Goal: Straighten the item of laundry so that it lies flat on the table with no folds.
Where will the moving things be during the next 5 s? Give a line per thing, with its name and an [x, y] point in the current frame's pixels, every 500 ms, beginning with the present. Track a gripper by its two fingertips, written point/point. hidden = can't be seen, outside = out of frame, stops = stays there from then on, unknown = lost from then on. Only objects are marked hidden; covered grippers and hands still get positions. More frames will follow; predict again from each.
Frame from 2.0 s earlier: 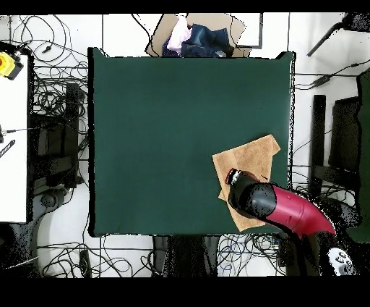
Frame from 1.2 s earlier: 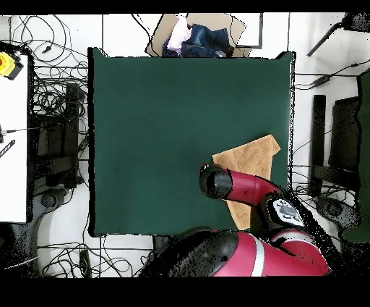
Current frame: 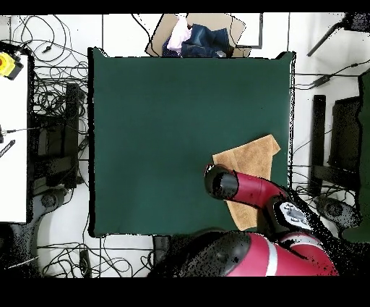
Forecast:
gripper: [214, 169]/[223, 172] [231, 169]/[240, 172] [236, 164]/[245, 168] [233, 162]/[242, 165] [232, 161]/[242, 164] [242, 162]/[251, 166] [242, 155]/[252, 158] [236, 147]/[245, 150] [236, 143]/[245, 146] [237, 144]/[246, 147] [239, 148]/[248, 152]

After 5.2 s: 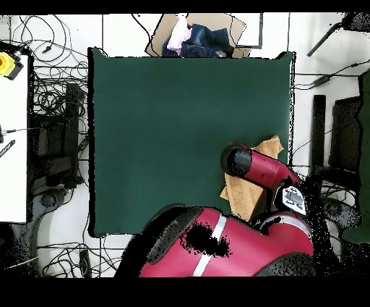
gripper: [239, 149]/[248, 153] [239, 149]/[248, 152] [239, 149]/[248, 152] [242, 151]/[242, 151] [242, 151]/[242, 151] [242, 151]/[242, 151] [239, 151]/[239, 151] stops

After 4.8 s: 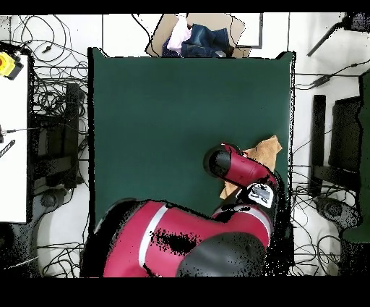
gripper: [238, 151]/[238, 151] [238, 150]/[238, 150] [239, 149]/[239, 149] [239, 149]/[239, 149] [239, 148]/[239, 148] [236, 146]/[236, 146] [225, 134]/[225, 134] [222, 129]/[222, 129] [219, 129]/[227, 133] [223, 135]/[232, 139] [220, 141]/[229, 144]

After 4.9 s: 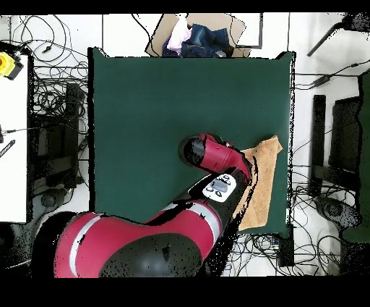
gripper: [221, 141]/[230, 144] [208, 141]/[217, 144] [214, 145]/[223, 147] [227, 146]/[236, 149] [226, 147]/[235, 151] [226, 147]/[235, 150] [227, 148]/[236, 150] [227, 148]/[236, 151] [229, 151]/[238, 153] [231, 147]/[240, 151] [230, 145]/[239, 148]

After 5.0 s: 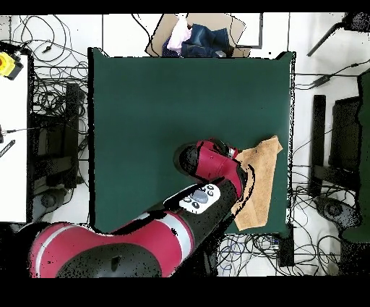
tan towel: [250, 181] [250, 181] [250, 181] [250, 181] [250, 181] [250, 181] [250, 181] [250, 181] [252, 182] [257, 185] [259, 186]
gripper: [230, 145]/[239, 148] [223, 145]/[232, 149] [217, 150]/[225, 155] [211, 154]/[219, 159] [211, 154]/[220, 159] [213, 156]/[222, 160] [216, 157]/[225, 160] [222, 159]/[231, 162] [228, 162]/[237, 165] [244, 169]/[253, 173] [250, 174]/[259, 177]

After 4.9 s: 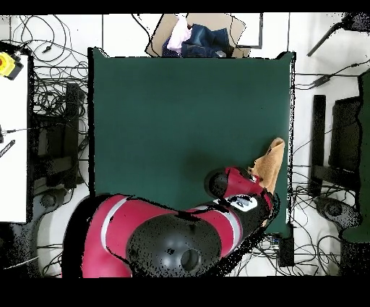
tan towel: [258, 186] [259, 186] [259, 187] [259, 186] [258, 186] [257, 185] [256, 184] [255, 182] [251, 178] [249, 174] [247, 173]
gripper: [249, 174]/[258, 177] [256, 178]/[256, 178] [256, 178]/[256, 178] [255, 178]/[255, 178] [252, 175]/[252, 175] [249, 172]/[249, 172] [247, 168]/[247, 168] [243, 163]/[243, 163] [239, 158]/[239, 158] [235, 154]/[235, 154] [233, 151]/[233, 151]

